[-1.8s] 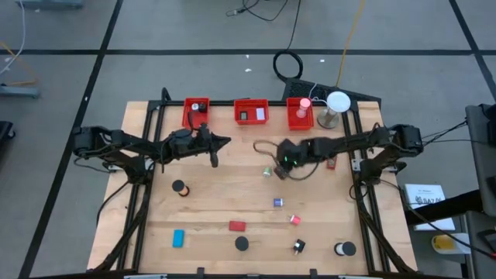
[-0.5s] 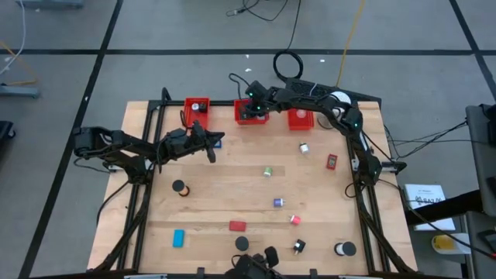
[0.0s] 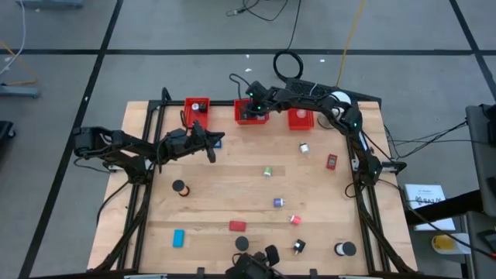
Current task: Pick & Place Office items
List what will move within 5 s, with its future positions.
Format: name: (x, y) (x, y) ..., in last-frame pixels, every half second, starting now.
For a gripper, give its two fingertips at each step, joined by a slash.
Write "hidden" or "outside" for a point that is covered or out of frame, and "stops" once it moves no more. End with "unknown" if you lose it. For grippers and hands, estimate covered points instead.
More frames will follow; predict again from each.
robot's left gripper: (225, 134)/(225, 134) (225, 134)/(225, 134) (225, 135)/(225, 136) (225, 137)/(226, 138) (226, 137)/(227, 138) (235, 151)/(235, 152) (242, 167)/(243, 168) (241, 176)/(241, 178) (254, 187)/(254, 188) (266, 168)/(273, 174) (269, 162)/(278, 170)
robot's right gripper: (248, 113)/(255, 111) (247, 114)/(256, 112) (250, 115)/(255, 111) (257, 132)/(258, 131) (273, 137)/(274, 136) (282, 138)/(282, 138) stops

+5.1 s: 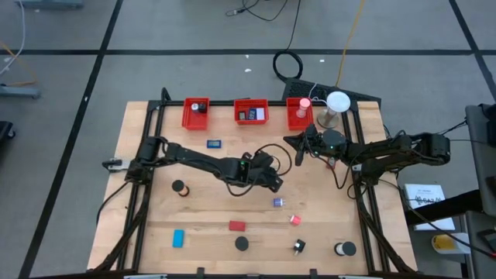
robot's left gripper: (268, 163)/(278, 170) (264, 163)/(274, 169) (261, 166)/(271, 172) (261, 169)/(263, 171) (258, 166)/(259, 168) (262, 155)/(265, 168) (267, 152)/(265, 165) (266, 157)/(265, 168) (256, 166)/(257, 172) (245, 168)/(248, 179) (255, 167)/(258, 179)

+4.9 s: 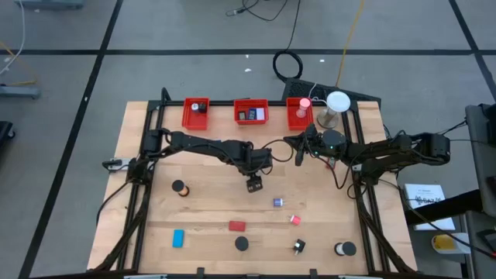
robot's left gripper: (254, 168)/(257, 180) (256, 165)/(258, 177) (256, 168)/(258, 179) (256, 170)/(257, 176) (269, 161)/(271, 167) (259, 157)/(263, 162) (254, 157)/(257, 162) (252, 159)/(255, 164) (251, 163)/(255, 169) (251, 164)/(255, 171) (245, 165)/(251, 174)

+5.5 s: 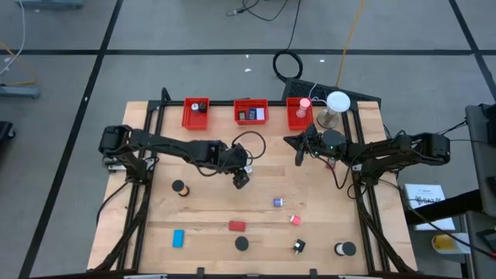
small green and white spool: (248, 169) (248, 169) hidden hidden hidden hidden hidden hidden hidden hidden (202, 116)
robot's left gripper: (240, 162)/(247, 172) (237, 161)/(245, 171) (246, 164)/(253, 174) (245, 160)/(251, 171) (245, 164)/(250, 173) (243, 161)/(246, 166) (210, 123)/(216, 126) (194, 116)/(199, 117) (193, 113)/(198, 114) (200, 113)/(205, 114) (198, 116)/(206, 117)

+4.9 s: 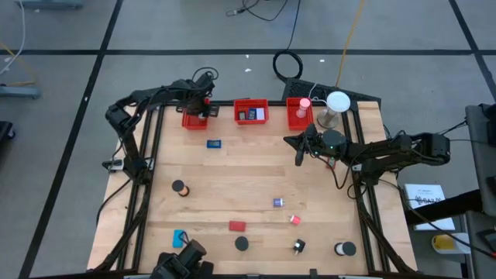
robot's left gripper: (199, 115)/(205, 116) (200, 114)/(208, 116) (201, 101)/(207, 103) (232, 108)/(232, 108) (250, 129)/(250, 129) (254, 149)/(254, 150) (254, 151)/(254, 152) (258, 157)/(258, 159) (258, 157)/(258, 158) (270, 171)/(271, 173) (261, 165)/(261, 165)

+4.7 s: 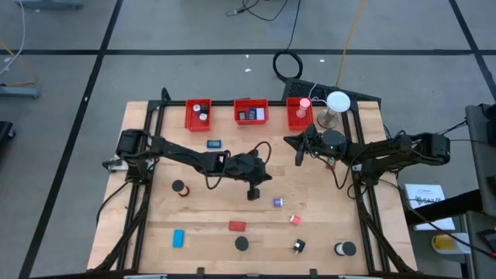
red eraser with dark label: (332, 161) (332, 161) (332, 161) (332, 161) (332, 161) (332, 161) hidden hidden hidden (251, 114) (250, 115)
robot's left gripper: (272, 177)/(272, 177) (254, 156)/(254, 157) (244, 140)/(244, 141) (243, 138)/(243, 139) (244, 141)/(244, 142) (242, 141)/(242, 141) (227, 132)/(227, 132) stops
robot's right gripper: (283, 138)/(283, 138) (283, 137)/(283, 136) (282, 135)/(282, 135) (314, 149)/(316, 148) (328, 158)/(338, 159) (324, 159)/(332, 159) (291, 141)/(296, 139) (256, 112)/(262, 110) (252, 105)/(257, 104) (249, 110)/(255, 110) (248, 110)/(254, 110)

